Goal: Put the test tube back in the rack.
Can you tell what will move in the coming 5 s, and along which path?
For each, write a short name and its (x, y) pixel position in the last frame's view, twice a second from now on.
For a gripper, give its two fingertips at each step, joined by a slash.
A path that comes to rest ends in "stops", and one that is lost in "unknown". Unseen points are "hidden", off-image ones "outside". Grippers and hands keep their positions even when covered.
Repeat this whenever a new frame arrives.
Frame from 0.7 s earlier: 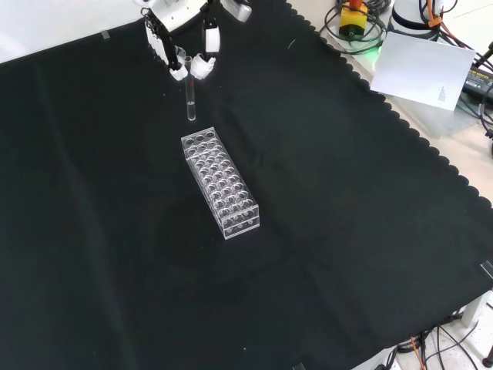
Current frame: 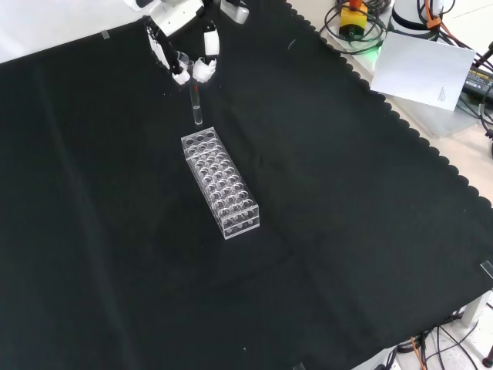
clear test tube: (194, 92) (195, 100) (197, 107) (198, 111) (199, 113) (199, 115) (199, 118) (199, 121) (200, 124) (200, 126) (201, 132)
robot gripper: (185, 81)/(199, 79) (186, 89)/(199, 87) (186, 98)/(199, 95) (187, 102)/(200, 99) (187, 105)/(200, 101) (188, 107)/(201, 104) (187, 110)/(200, 106) (187, 113)/(200, 109) (188, 115)/(201, 112) (190, 118)/(202, 114) (191, 124)/(203, 120)

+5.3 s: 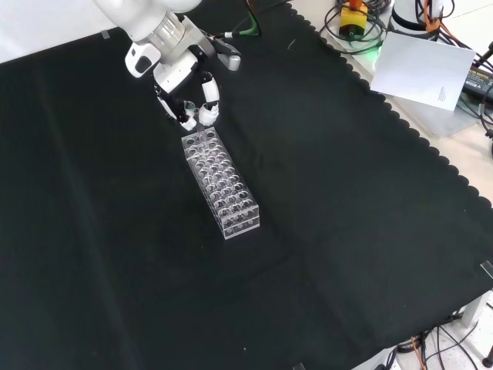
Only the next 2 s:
clear test tube: (202, 135) (206, 137) (210, 139) stops
robot gripper: (192, 127)/(204, 123) (197, 130)/(209, 126) (201, 134)/(214, 129) (197, 137)/(216, 130) (179, 131)/(214, 122)

